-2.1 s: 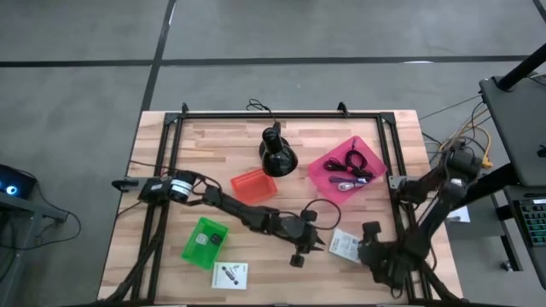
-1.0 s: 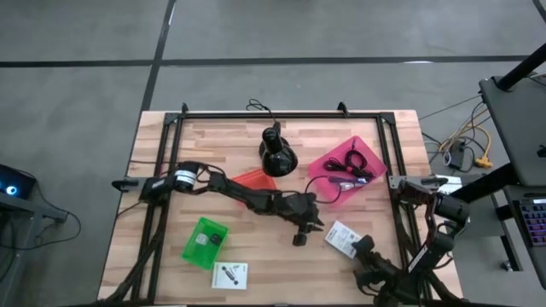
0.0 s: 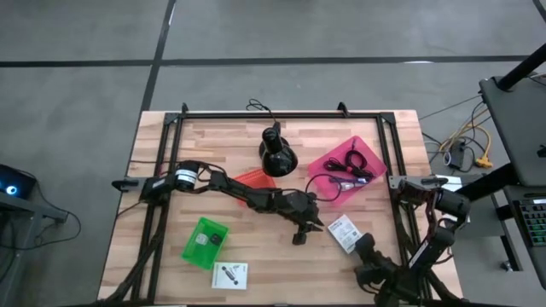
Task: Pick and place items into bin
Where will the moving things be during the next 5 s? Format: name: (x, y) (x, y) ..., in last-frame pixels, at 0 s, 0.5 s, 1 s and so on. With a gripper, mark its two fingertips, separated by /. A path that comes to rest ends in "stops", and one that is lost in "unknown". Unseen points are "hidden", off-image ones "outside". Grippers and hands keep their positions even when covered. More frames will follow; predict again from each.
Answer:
white printed leaflet: (346, 234) (346, 234) (346, 234) (346, 234) (345, 234) (343, 235) (343, 235) (342, 234) (339, 231) (333, 232) (326, 239)
robot's left gripper: (325, 224)/(325, 228) (325, 221)/(324, 224) (328, 215)/(326, 224) (327, 219)/(324, 231) (324, 237)/(320, 249) (325, 234)/(321, 244) (329, 233)/(322, 239) (330, 230)/(323, 236) (329, 234)/(322, 239) (335, 233)/(328, 239) (332, 241)/(325, 250)
robot's right gripper: (355, 248)/(355, 248) (356, 249)/(356, 249) (363, 246)/(362, 241) (371, 232)/(370, 228) (361, 238)/(361, 236) (357, 239)/(357, 239) (353, 241)/(353, 241) (359, 238)/(359, 238) (348, 241)/(348, 241) (344, 241)/(344, 241) (341, 239)/(341, 239)

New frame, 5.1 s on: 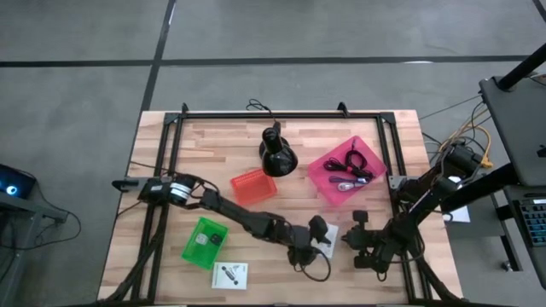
white printed leaflet: (324, 240) (323, 239) (322, 239) (315, 234) (312, 233) (312, 233) (312, 233) (309, 235) (308, 237) (309, 237) (304, 232)
robot's left gripper: (332, 241)/(325, 249) (318, 246)/(312, 258) (318, 243)/(313, 254) (311, 245)/(306, 256) (311, 237)/(306, 248) (310, 237)/(306, 248) (311, 237)/(307, 248) (311, 236)/(307, 247) (311, 236)/(307, 245) (313, 236)/(311, 242) (312, 235)/(311, 237)
robot's right gripper: (341, 238)/(341, 238) (337, 246)/(337, 246) (333, 247)/(333, 247) (322, 243)/(322, 243) (319, 237)/(319, 236) (323, 216)/(323, 216) (326, 220)/(326, 220) (323, 229)/(323, 229) (323, 232)/(323, 232) (324, 233)/(324, 233) (327, 233)/(327, 233)

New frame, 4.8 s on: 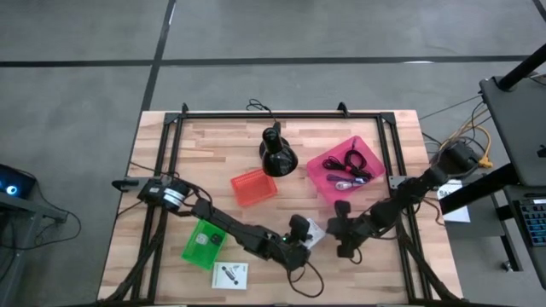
white printed leaflet: (308, 235) (300, 227) (289, 218) (272, 206) (259, 196) (257, 186) (257, 183) (258, 184) stops
robot's left gripper: (313, 235)/(311, 240) (307, 232)/(307, 233) (294, 218)/(293, 220) (270, 202)/(270, 203) (260, 194)/(260, 196) (259, 183)/(258, 185) (260, 184)/(259, 185) (260, 183)/(259, 186) (262, 179)/(260, 187) (265, 176)/(263, 186) (267, 180)/(266, 190)

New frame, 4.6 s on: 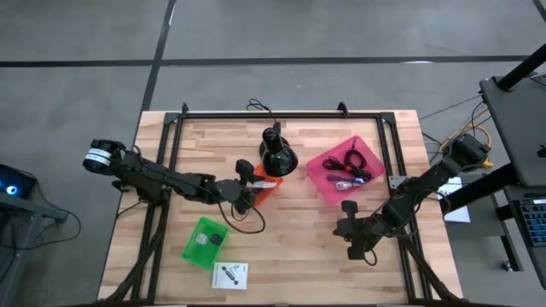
robot's left gripper: (265, 176)/(264, 186) (268, 181)/(267, 191) (268, 181)/(268, 192) (268, 201)/(267, 212) (268, 208)/(268, 212) (267, 193)/(267, 193) (274, 211)/(274, 211) (277, 239)/(272, 249) (270, 260)/(263, 277) (244, 277)/(246, 289) (229, 287)/(237, 291)
robot's right gripper: (333, 233)/(333, 233) (333, 233)/(333, 233) (333, 233)/(333, 233) (333, 233)/(333, 233) (333, 233)/(333, 233) (333, 233)/(333, 233) (333, 233)/(333, 233) (333, 233)/(333, 233) (326, 236)/(326, 236) (311, 258)/(311, 258) (286, 266)/(286, 266)

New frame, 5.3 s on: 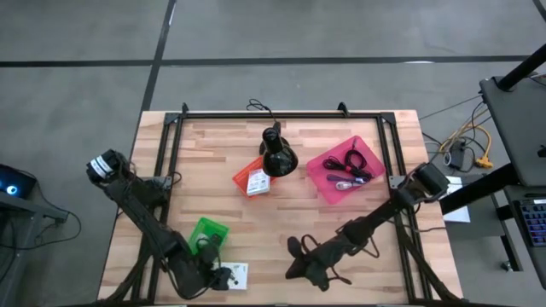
white booklet with product picture: (229, 275) (229, 275) (229, 275) (231, 275) (234, 275) (239, 276) (246, 277) (253, 277) (256, 275) (251, 275) (247, 276)
green basket: (205, 243) (205, 243) (205, 243) (206, 242) (208, 240) (209, 239) (210, 238) (212, 235) stops
robot's left gripper: (217, 289)/(228, 291) (204, 280)/(216, 282) (210, 286)/(222, 289) (211, 287)/(222, 290) (217, 281)/(227, 284) (221, 280)/(231, 283) (228, 276)/(237, 279) (241, 278)/(249, 282) (244, 272)/(252, 277) stops
robot's right gripper: (284, 277)/(284, 277) (283, 270)/(283, 270) (281, 275)/(281, 275) (260, 278)/(259, 277) (257, 277)/(251, 274) (257, 272)/(250, 270) (265, 269)/(257, 267) (271, 267)/(263, 266) (274, 272)/(266, 270) (265, 271)/(258, 269) (258, 268)/(252, 265)

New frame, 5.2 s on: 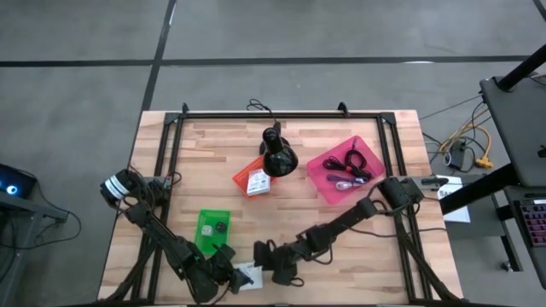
robot's left gripper: (245, 275)/(252, 281) (243, 276)/(250, 283) (228, 284)/(230, 286) (216, 283)/(216, 283) (217, 281)/(218, 281) (228, 278)/(228, 278) (233, 276)/(233, 276) stops
robot's right gripper: (258, 267)/(252, 264) (258, 265)/(252, 261) (260, 264)/(253, 260) (264, 262)/(258, 258) (268, 270)/(262, 268) (265, 272)/(257, 271) (269, 270)/(261, 269) stops

